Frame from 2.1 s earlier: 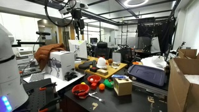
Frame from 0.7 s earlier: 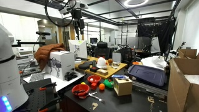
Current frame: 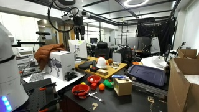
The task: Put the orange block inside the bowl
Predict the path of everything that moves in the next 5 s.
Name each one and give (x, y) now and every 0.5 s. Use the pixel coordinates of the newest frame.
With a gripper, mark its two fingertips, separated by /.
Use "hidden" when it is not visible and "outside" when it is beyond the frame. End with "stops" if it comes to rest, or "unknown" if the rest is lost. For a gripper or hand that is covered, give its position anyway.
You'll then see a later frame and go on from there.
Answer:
gripper: (83, 40)/(78, 39) (85, 54)/(80, 52) (85, 66)/(81, 63) (87, 71)/(83, 68) (87, 75)/(83, 72) (93, 77)/(88, 75) (94, 80)/(89, 78) (94, 84)/(88, 81) (94, 85)/(89, 82) (95, 84)/(89, 82) (96, 84)/(90, 81)

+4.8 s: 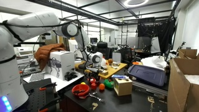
orange block: (94, 86) (94, 86) (94, 86) (94, 86) (94, 86) (94, 86) (94, 86) (94, 82) (94, 79) stops
gripper: (96, 84)/(90, 81) (97, 85)/(91, 82) (97, 88)/(90, 85) (99, 87)/(93, 84) (98, 86)/(92, 84) (97, 87)/(92, 85) (96, 87)/(93, 85) (96, 82)/(93, 81) (96, 79)/(93, 79) (95, 78)/(92, 77) (93, 77)/(91, 76)

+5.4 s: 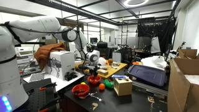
gripper: (94, 79)/(91, 77) (96, 79)/(93, 77) (97, 79)/(94, 78) (97, 80)/(94, 79) (98, 79)/(93, 78) (98, 77)/(94, 75) (100, 75)/(95, 73) (102, 77)/(97, 75) (102, 77)/(96, 75) (101, 73)/(96, 72) (98, 68)/(93, 66)

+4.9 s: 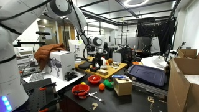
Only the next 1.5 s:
gripper: (99, 69)/(94, 68) (94, 62)/(89, 61) (89, 57)/(84, 56) (86, 54)/(81, 53)

